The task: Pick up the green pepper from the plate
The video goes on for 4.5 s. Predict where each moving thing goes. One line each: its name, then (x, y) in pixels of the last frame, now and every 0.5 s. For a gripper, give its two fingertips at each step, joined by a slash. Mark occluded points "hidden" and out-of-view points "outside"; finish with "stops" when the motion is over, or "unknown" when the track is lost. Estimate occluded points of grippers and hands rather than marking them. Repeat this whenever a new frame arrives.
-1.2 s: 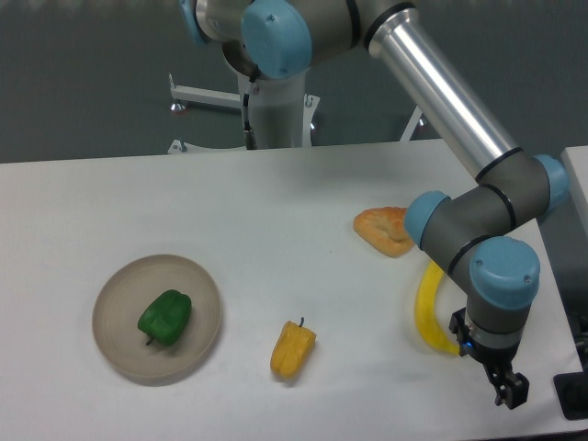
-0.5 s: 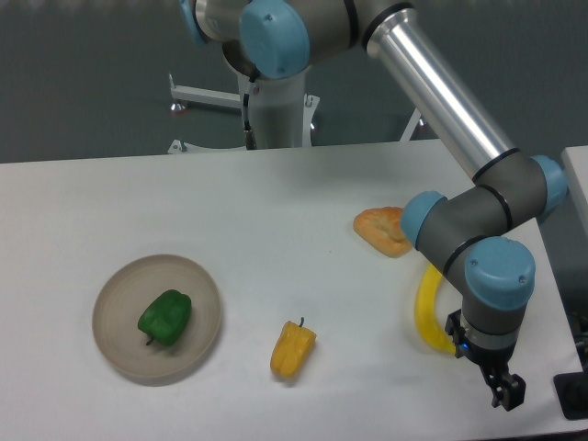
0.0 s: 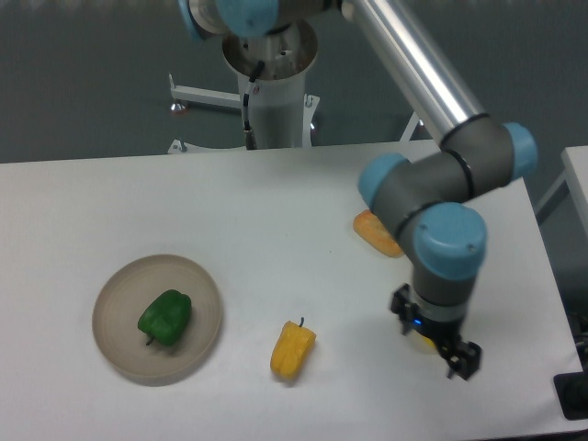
green pepper: (165, 317) (165, 317) (165, 317) (165, 317) (165, 317) (164, 317) (160, 320) (187, 319) (277, 310) (357, 302)
gripper: (460, 372)/(418, 332) (311, 320)/(262, 291) (215, 309)/(167, 287) (203, 310)/(158, 287) (193, 317)/(152, 290) (188, 319)/(148, 292) (176, 318)/(155, 303) (179, 321)/(162, 309) (289, 315)/(271, 302) (382, 300)/(363, 287)

